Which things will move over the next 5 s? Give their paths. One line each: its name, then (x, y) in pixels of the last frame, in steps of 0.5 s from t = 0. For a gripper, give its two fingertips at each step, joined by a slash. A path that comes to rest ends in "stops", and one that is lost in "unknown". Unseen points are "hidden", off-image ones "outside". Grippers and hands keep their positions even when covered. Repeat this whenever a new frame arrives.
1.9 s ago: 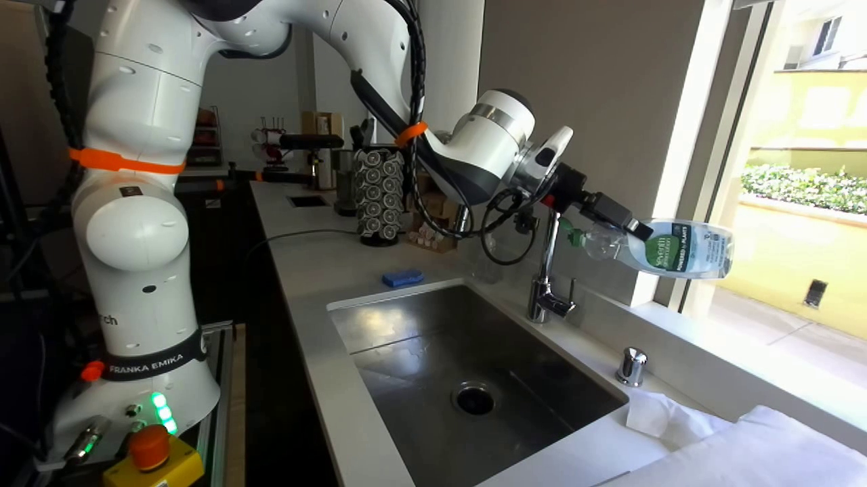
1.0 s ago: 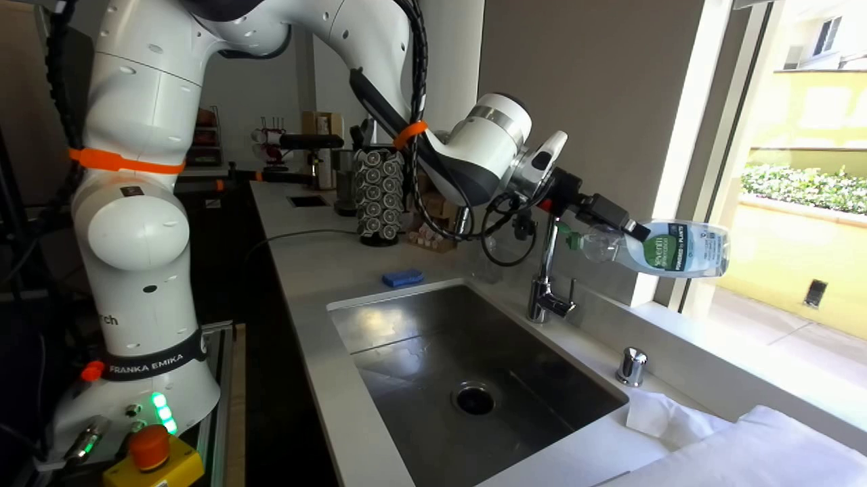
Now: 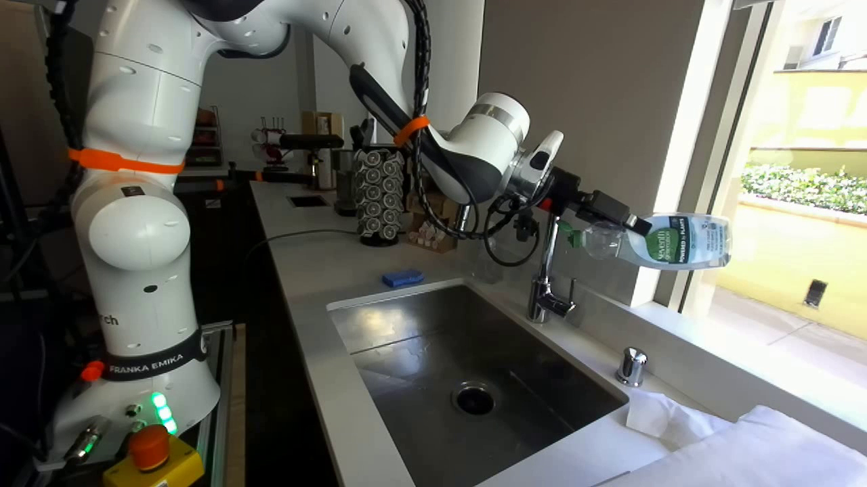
clear dish soap bottle with green cap: (662, 241) (661, 238) (653, 248) (644, 267) (631, 277) (613, 281) (601, 281) (591, 280) (588, 282) (580, 288) (581, 288)
gripper: (648, 230)/(638, 232) (648, 227)/(638, 229) (642, 237)/(633, 238) (637, 256)/(629, 253) (628, 267)/(620, 260) (610, 273)/(604, 263) (603, 273)/(598, 262) (591, 271)/(588, 258) (587, 274)/(586, 261) (578, 282)/(581, 269) (581, 283)/(587, 269)

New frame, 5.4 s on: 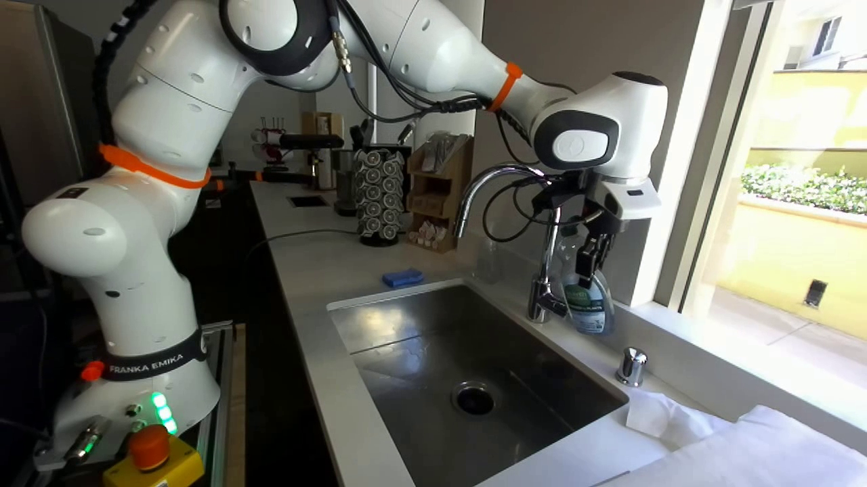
clear dish soap bottle with green cap: (584, 292) (588, 295) (591, 299) (594, 307) (594, 310) stops
gripper: (585, 288)/(594, 275) (588, 291)/(599, 280) (590, 296)/(603, 285) (593, 304)/(609, 294) (591, 307)/(608, 298) (589, 309)/(607, 301) (591, 310)/(610, 304) (590, 312)/(612, 304) (591, 304)/(625, 291) (594, 302)/(628, 289) (598, 297)/(632, 283)

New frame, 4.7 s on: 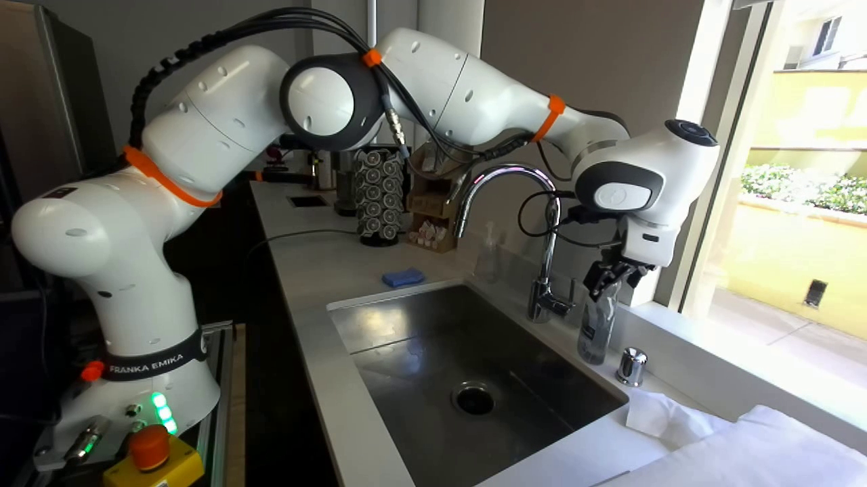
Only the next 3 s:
gripper: (595, 301)/(629, 288) (602, 292)/(637, 278) (603, 292)/(637, 277) (609, 283)/(632, 263) (619, 274)/(632, 250) (611, 268)/(618, 243) (601, 263)/(601, 239)

